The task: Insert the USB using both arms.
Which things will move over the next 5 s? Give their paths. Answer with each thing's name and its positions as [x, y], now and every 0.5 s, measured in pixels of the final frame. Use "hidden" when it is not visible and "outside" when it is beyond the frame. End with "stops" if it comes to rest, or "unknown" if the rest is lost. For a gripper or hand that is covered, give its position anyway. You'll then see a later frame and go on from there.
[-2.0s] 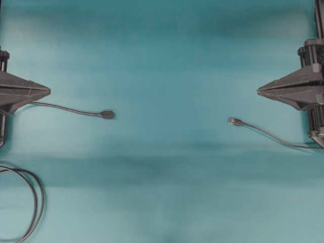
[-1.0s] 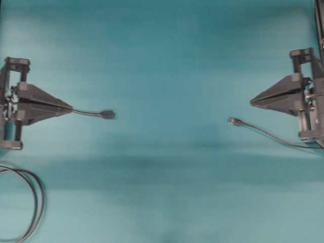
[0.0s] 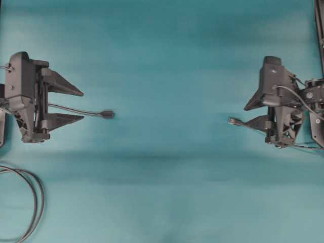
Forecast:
robot's left gripper: [74, 105] [76, 108] [75, 110] [74, 112] [73, 113] [76, 115] [95, 114] [100, 113] [99, 112] [103, 113] [103, 114]
robot's right gripper: [250, 114] [249, 118] [242, 119] [240, 121] [239, 120] [240, 123] stops

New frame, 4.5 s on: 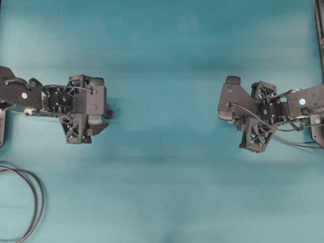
black USB socket connector: [106, 114] [107, 116] [107, 117] [106, 118] [101, 117] [102, 113] [107, 119] [120, 115] [138, 108] [148, 108] [156, 108]
USB plug with metal tip: [236, 121] [236, 123] [236, 124] [236, 129] hidden hidden [231, 81] [231, 72] [220, 74] [209, 81] [196, 90]
robot's left gripper: [103, 113] [103, 114] [103, 114] [102, 114] [95, 114] [94, 107] [102, 111] [115, 107] [136, 98] [144, 98] [154, 98]
robot's right gripper: [240, 125] [239, 125] [238, 127] [239, 130] [246, 114] [239, 97] [237, 86] [240, 74] [229, 80] [220, 88] [204, 98]

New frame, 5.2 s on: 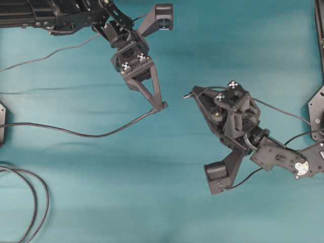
black USB socket connector: [159, 108] [162, 110] [164, 112] [164, 112] [164, 112] [164, 111] [165, 110] [165, 109] [166, 107] [167, 106] [170, 103]
USB plug with metal tip: [191, 94] [186, 97] [182, 100] [180, 103] [179, 104] [179, 104] [178, 104] [178, 104] [178, 104] [179, 103] [181, 100]
robot's left gripper: [155, 99] [158, 100] [160, 103] [160, 103] [160, 103] [161, 101] [161, 99] [162, 98] [165, 96] [167, 94] [169, 92]
robot's right gripper: [202, 100] [193, 105] [192, 106] [190, 109] [189, 109] [187, 110] [187, 110] [186, 113] [185, 113] [184, 113] [188, 107]

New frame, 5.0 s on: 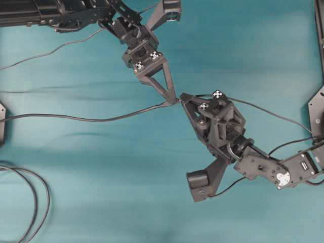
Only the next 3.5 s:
black USB socket connector: [170, 103] [169, 105] [169, 110] [170, 117] [170, 125] [170, 131] stops
USB plug with metal tip: [181, 100] [181, 102] [180, 107] [180, 116] [180, 125] [179, 132] stops
robot's left gripper: [169, 92] [169, 93] [163, 102] [171, 114] [171, 117] [171, 117] [172, 112] [159, 89]
robot's right gripper: [188, 107] [190, 109] [218, 102] [237, 92] [240, 90] [241, 90] [246, 84] [247, 72]

